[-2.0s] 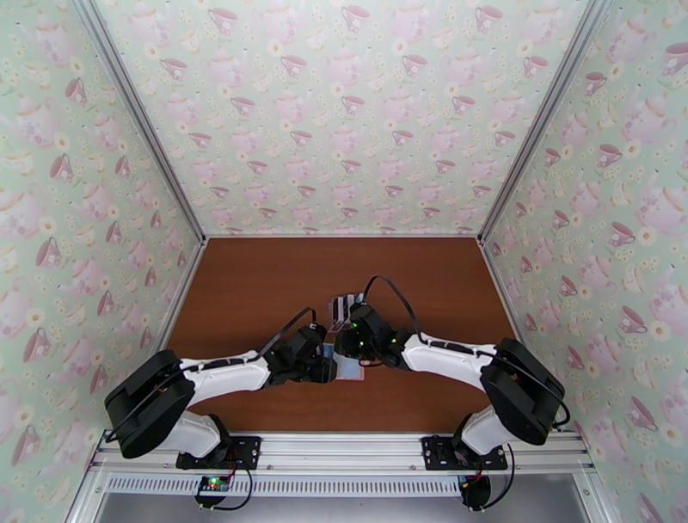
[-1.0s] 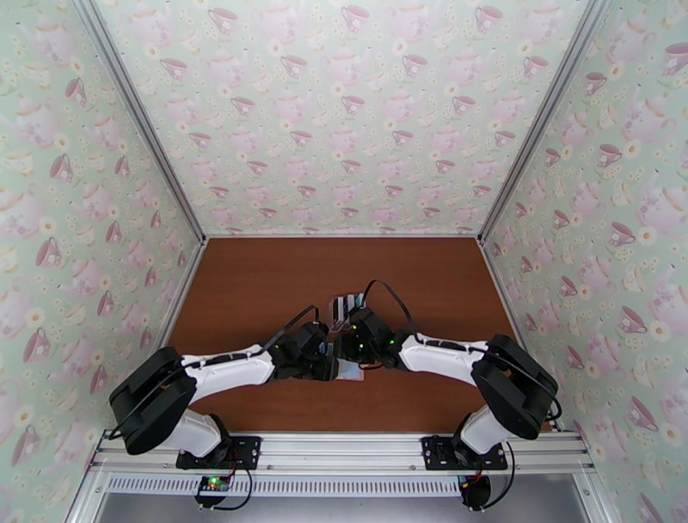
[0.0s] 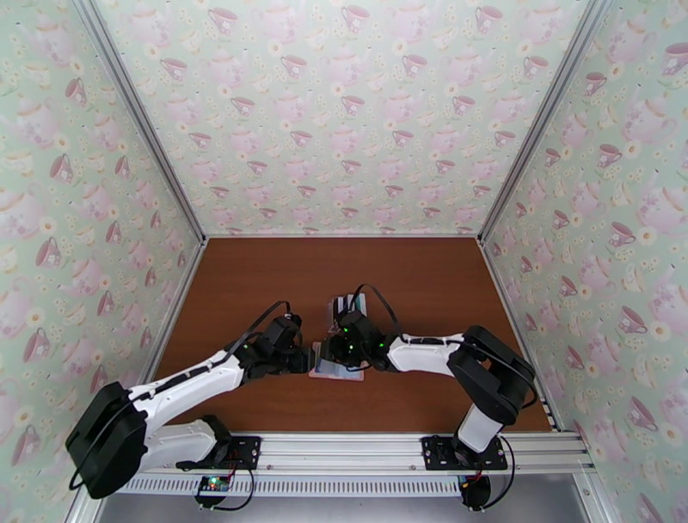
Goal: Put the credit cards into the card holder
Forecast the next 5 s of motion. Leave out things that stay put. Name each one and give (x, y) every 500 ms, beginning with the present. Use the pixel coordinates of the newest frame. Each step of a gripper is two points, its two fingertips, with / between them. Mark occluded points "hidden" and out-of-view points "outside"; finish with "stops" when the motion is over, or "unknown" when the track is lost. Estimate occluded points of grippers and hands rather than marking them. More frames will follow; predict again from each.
left gripper: (314, 367)/(314, 352) (311, 365)/(311, 350) (312, 355)/(312, 340) (315, 341)/(316, 327) (326, 316)/(324, 305) (334, 312)/(332, 301) stops
right gripper: (321, 356)/(321, 347) (317, 356)/(318, 347) (320, 348)/(320, 336) (324, 338)/(324, 323) (338, 322)/(339, 303) (356, 316)/(356, 298) stops

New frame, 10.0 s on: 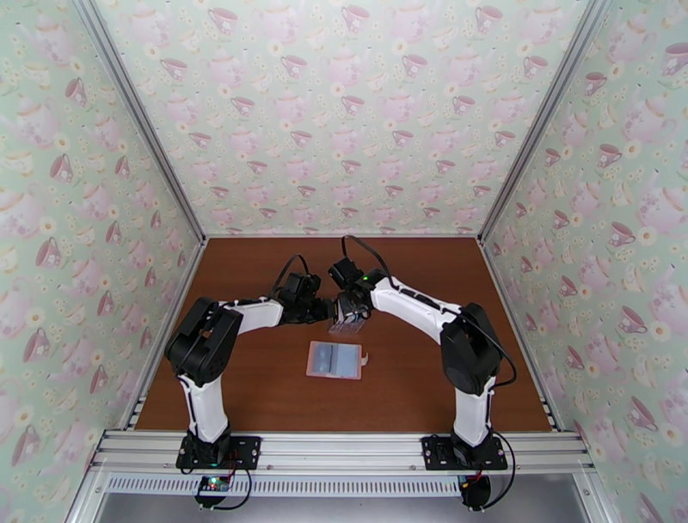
teal credit card: hidden hidden hidden hidden hidden hidden hidden hidden hidden (358, 322) (355, 339)
left gripper: (335, 314)/(334, 302) (335, 314)/(334, 302) (335, 314)/(334, 302) (335, 314)/(334, 302) (335, 314)/(334, 302) (335, 314)/(334, 302) (335, 314)/(334, 302) (335, 314)/(334, 302) (333, 312)/(332, 301) (330, 309)/(329, 298) (325, 338)/(324, 327)
right gripper: (344, 312)/(342, 300) (344, 312)/(341, 300) (343, 311)/(340, 300) (343, 311)/(340, 300) (344, 310)/(341, 300) (344, 307)/(342, 300) (344, 307)/(342, 300) (346, 302)/(345, 296) (352, 307)/(352, 301) (360, 319)/(361, 314) (361, 339)/(362, 334)

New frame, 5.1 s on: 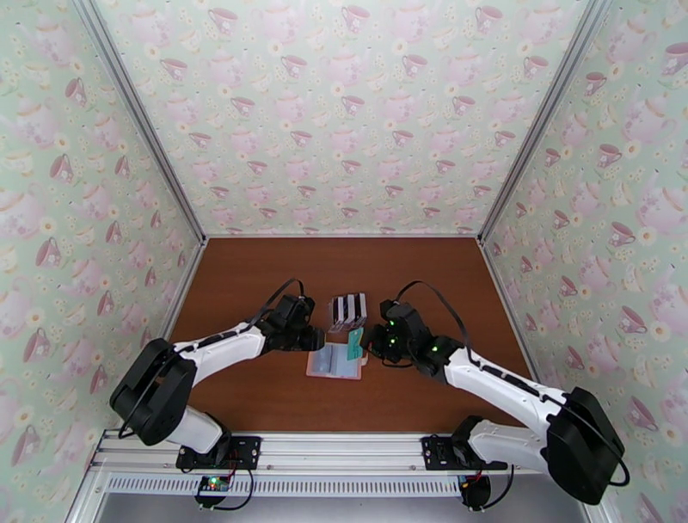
teal credit card: (355, 343) (343, 353) (340, 356) (339, 357) stops
left gripper: (324, 345)/(324, 335) (321, 354)/(321, 343) (320, 359)/(320, 349) stops
right gripper: (361, 343)/(362, 339) (349, 354)/(350, 350) (346, 358)/(347, 354) stops

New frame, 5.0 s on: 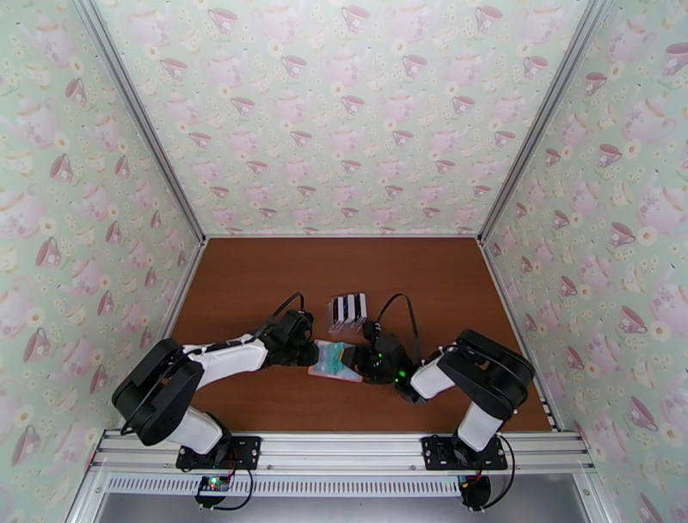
right gripper: (341, 359)/(342, 355) (337, 359)/(338, 355) (334, 359)/(334, 354) (331, 361)/(331, 355) (330, 363)/(329, 357) (328, 365)/(327, 358) (324, 368)/(323, 360) (322, 369)/(321, 361) (321, 368)/(320, 359) stops

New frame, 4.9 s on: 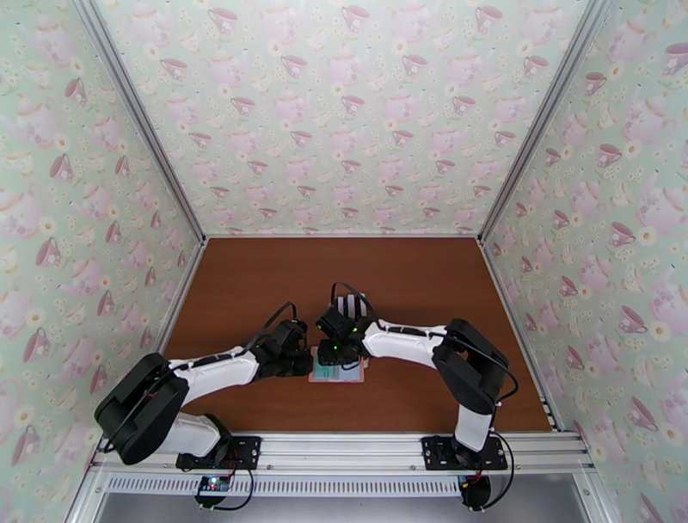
left gripper: (312, 370)/(312, 357) (312, 370)/(312, 357) (312, 369)/(312, 356) (311, 366)/(311, 353) (311, 349)/(311, 336) (318, 327)/(317, 314) (320, 334)/(319, 321) (321, 349)/(320, 335) (321, 363)/(321, 349) stops
right gripper: (320, 363)/(319, 354) (321, 364)/(320, 355) (320, 363)/(319, 354) (320, 361)/(319, 351) (334, 339)/(333, 327) (346, 326)/(346, 314) (347, 332)/(347, 319) (344, 342)/(344, 328) (342, 352)/(342, 338) (339, 355)/(339, 341) (335, 356)/(335, 343)

